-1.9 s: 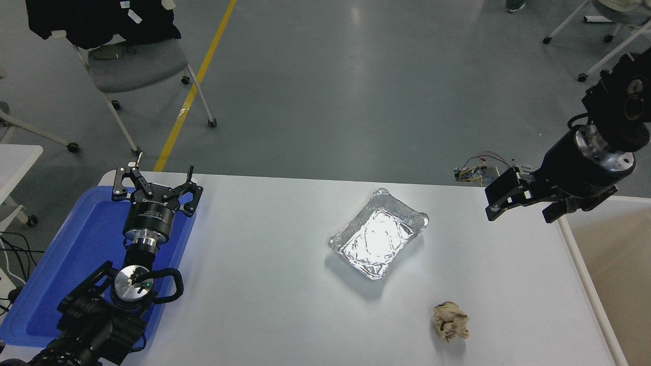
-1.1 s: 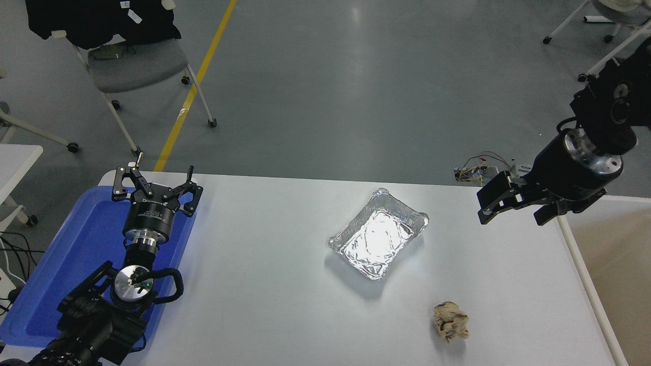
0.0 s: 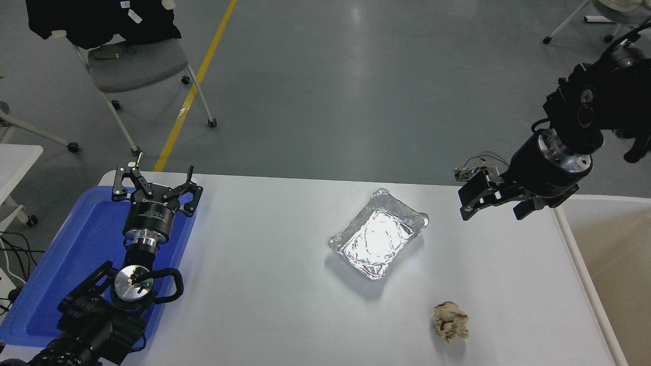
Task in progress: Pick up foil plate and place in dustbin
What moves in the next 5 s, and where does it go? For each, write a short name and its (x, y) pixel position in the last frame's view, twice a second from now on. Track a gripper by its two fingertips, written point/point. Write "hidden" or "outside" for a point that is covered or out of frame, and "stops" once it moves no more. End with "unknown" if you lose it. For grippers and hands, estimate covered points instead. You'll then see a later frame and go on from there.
robot's right gripper: (467, 213)/(516, 213) (443, 203)/(489, 207) (404, 198)/(442, 213) (390, 222)/(424, 238) (384, 225)/(412, 249) (392, 221)/(418, 244) (397, 234)/(418, 251) (398, 242)/(413, 252) (404, 250)/(409, 253) (408, 251)/(408, 251) (401, 235)/(401, 235)

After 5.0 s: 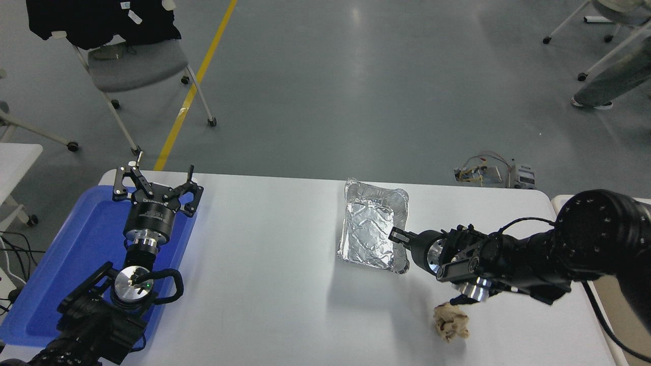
silver foil tray: (374, 227) (408, 173) (436, 145) (447, 123) (451, 116) (506, 125) (616, 166) (647, 223) (645, 257) hidden hidden
robot's right gripper: (401, 235)/(401, 235) (437, 177)/(437, 177) (470, 142)/(470, 142) (483, 115)/(483, 115) (486, 109)/(486, 109) (544, 122)/(544, 122) outside outside outside outside outside

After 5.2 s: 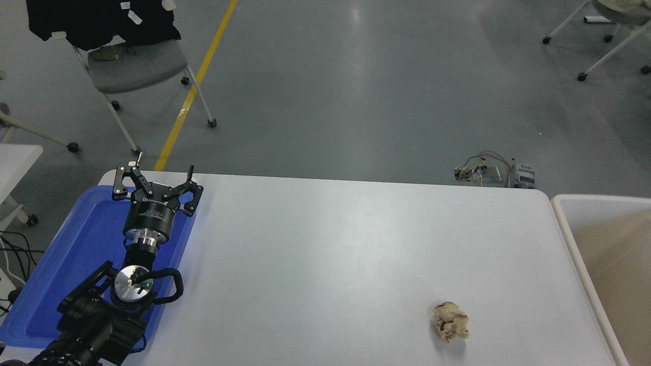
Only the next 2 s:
robot's right gripper: outside (624, 108)/outside (507, 89)/(553, 96) (462, 143)/(512, 143) (464, 184)/(515, 187)

